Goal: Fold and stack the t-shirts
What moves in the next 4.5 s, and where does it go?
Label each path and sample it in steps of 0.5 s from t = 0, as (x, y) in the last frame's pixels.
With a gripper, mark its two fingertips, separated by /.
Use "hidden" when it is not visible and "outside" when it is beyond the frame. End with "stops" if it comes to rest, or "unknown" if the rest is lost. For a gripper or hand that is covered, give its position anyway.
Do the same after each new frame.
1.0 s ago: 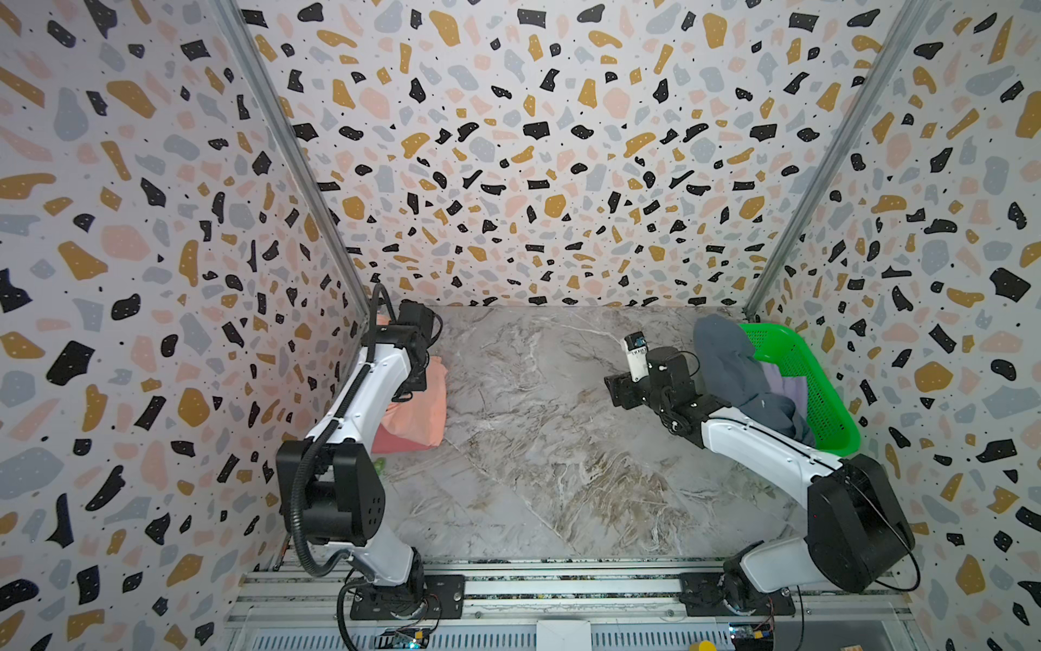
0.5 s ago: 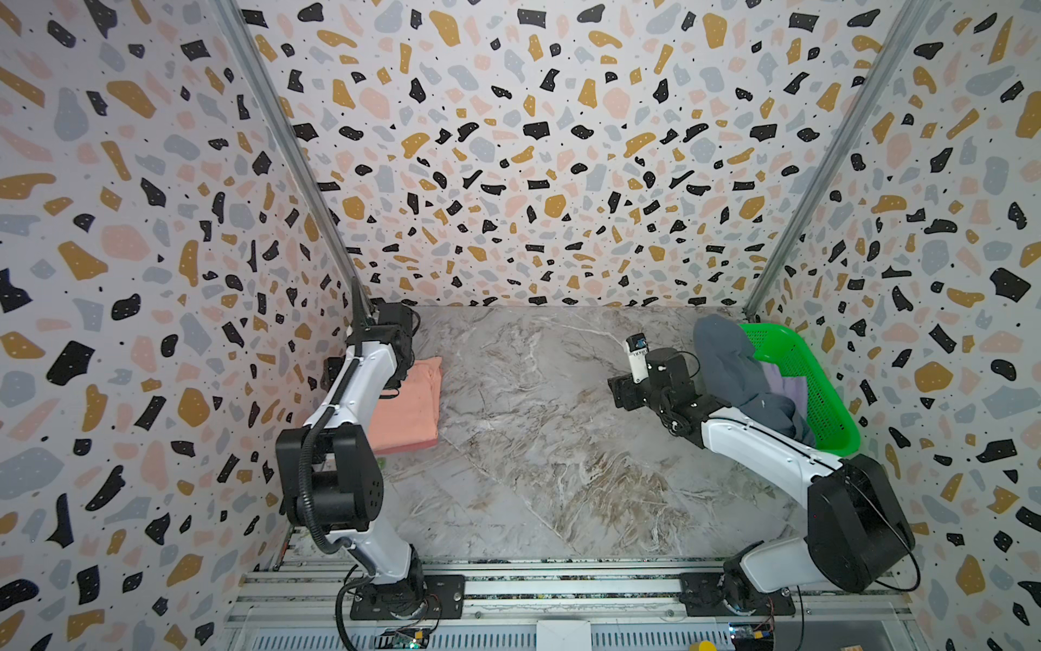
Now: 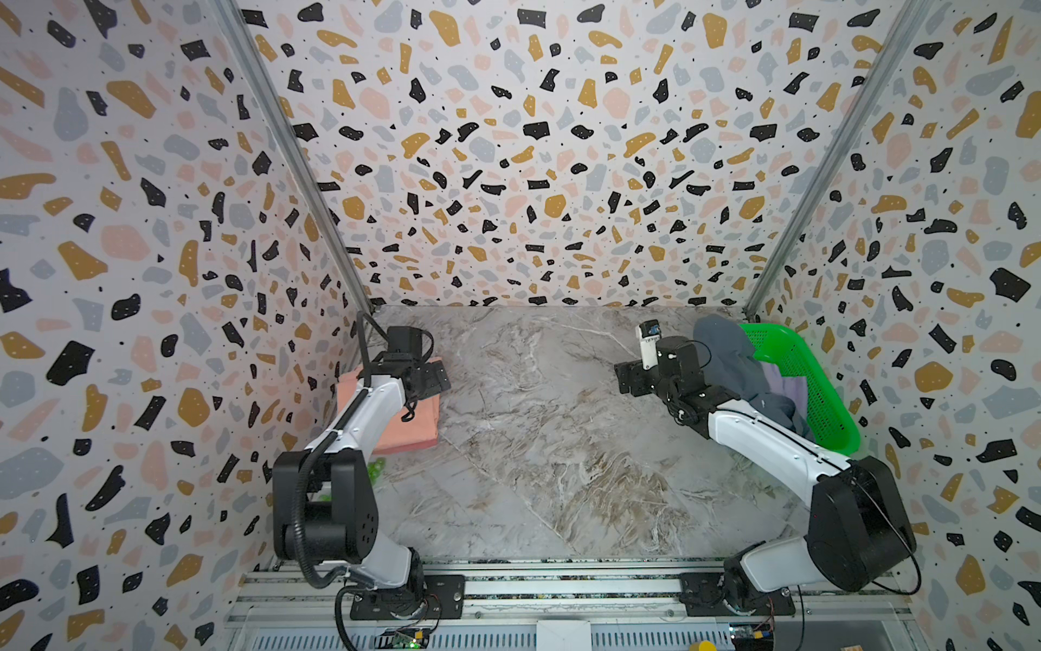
robot's left gripper: (398, 397)/(437, 381) (413, 394)/(448, 375) (421, 358)/(465, 350) (381, 411)/(426, 396) (375, 429)/(417, 410) (376, 423)/(418, 407) stops
robot's right gripper: (617, 366)/(651, 360) (673, 341)/(713, 346) (705, 360)/(746, 370) (702, 394)/(743, 401) (702, 399)/(743, 406) (699, 395)/(740, 400) (697, 395)/(738, 399) (681, 390)/(721, 388) stops

